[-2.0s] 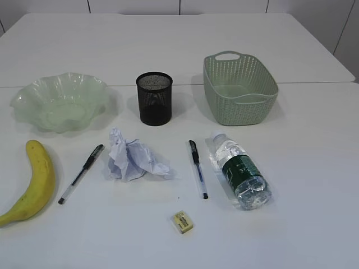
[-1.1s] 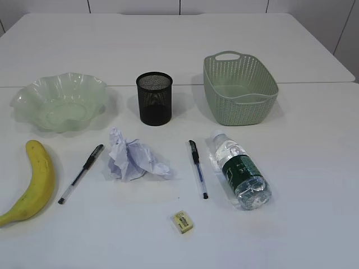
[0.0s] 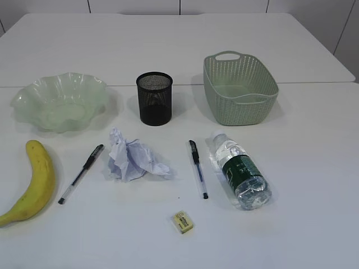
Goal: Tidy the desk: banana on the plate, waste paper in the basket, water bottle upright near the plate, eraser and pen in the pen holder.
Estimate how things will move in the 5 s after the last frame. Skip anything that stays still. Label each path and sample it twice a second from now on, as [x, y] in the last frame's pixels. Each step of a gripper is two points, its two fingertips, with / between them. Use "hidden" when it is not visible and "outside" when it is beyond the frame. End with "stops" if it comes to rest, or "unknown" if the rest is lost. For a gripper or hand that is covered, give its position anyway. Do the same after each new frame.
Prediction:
robot's left gripper: outside outside outside outside outside outside outside outside outside outside/[9, 145] [11, 170]/[43, 162]

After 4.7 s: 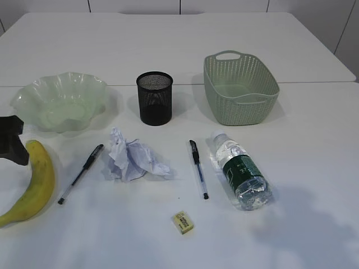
yellow banana: [36, 188] [36, 188] [36, 188] [36, 188] [34, 187] [27, 188] [16, 185] [5, 157] [7, 96] [26, 61] [45, 75]
robot's left gripper: outside/[24, 162] [20, 177]/[51, 170] [20, 186]/[51, 179] [24, 185]/[55, 178] [30, 188]/[48, 184] [29, 190]/[43, 188] [16, 186]/[30, 183] outside/[1, 171] outside/[4, 98] [35, 57]/[48, 57] [44, 72]/[56, 72]

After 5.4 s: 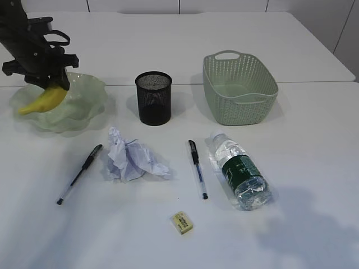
yellow banana: [51, 92] [53, 97] [60, 102] [70, 99] stops
robot's left gripper: [57, 86]/[68, 85] [60, 88]/[71, 86] [57, 88]/[74, 86] [53, 84]/[72, 82] [33, 62]/[52, 60] outside/[21, 69] outside outside outside stops
robot's right gripper: outside outside outside outside outside outside outside [303, 94]/[333, 90] [195, 95]/[224, 85] [133, 114]/[162, 103] [96, 134]/[131, 119]

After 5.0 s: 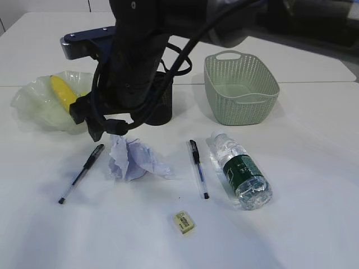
crumpled white paper: [135, 159] [135, 159] [135, 160] [137, 161] [141, 159] [146, 129] [164, 73] [236, 49] [256, 54] [240, 79] [237, 94]
robot's right gripper: [95, 135]/[130, 120] [97, 146]/[131, 131] [102, 163]/[133, 148] [115, 156]/[121, 154] [125, 160]/[125, 160] [123, 123]/[123, 123] [149, 58]/[149, 58] [226, 35]/[227, 35] [248, 42]/[248, 42] [231, 69]/[234, 69] [224, 55]/[243, 53]

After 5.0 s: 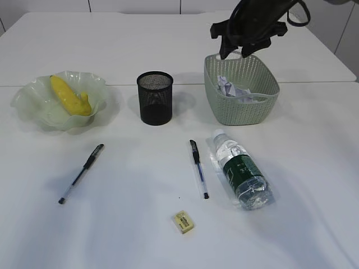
water bottle with green label: [241, 171] [241, 171] [241, 171] [241, 171] [241, 171] [241, 171] [242, 172] [245, 174] [245, 175] [247, 178] [252, 142]
robot's right gripper: [224, 55]/[243, 53] [230, 39]/[250, 39] [267, 119]/[290, 117] [242, 133]/[264, 129] [216, 134]/[239, 128] [212, 147]/[236, 141] [211, 156]/[235, 149] [211, 160]/[235, 153] [216, 158]/[230, 154] [218, 161]/[231, 157] [218, 135]/[233, 131]

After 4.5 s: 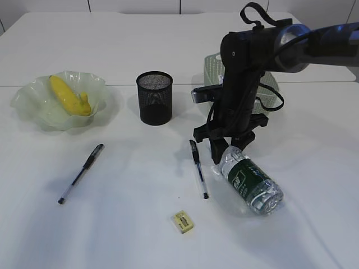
water bottle with green label: [247, 178] [253, 141] [258, 104] [252, 71] [232, 45] [226, 33] [214, 23] [195, 12] [188, 6] [188, 3] [188, 2]
robot's left gripper: outside outside outside [29, 88]/[40, 84] [44, 65]/[49, 60] [44, 66]/[49, 62] [49, 45]/[51, 41] [52, 14]/[47, 11] [117, 5]/outside outside outside
robot's right gripper: [218, 161]/[232, 157] [219, 134]/[233, 130] [217, 85]/[233, 82] [210, 38]/[227, 38] [190, 20]/[207, 21] outside outside outside outside outside outside

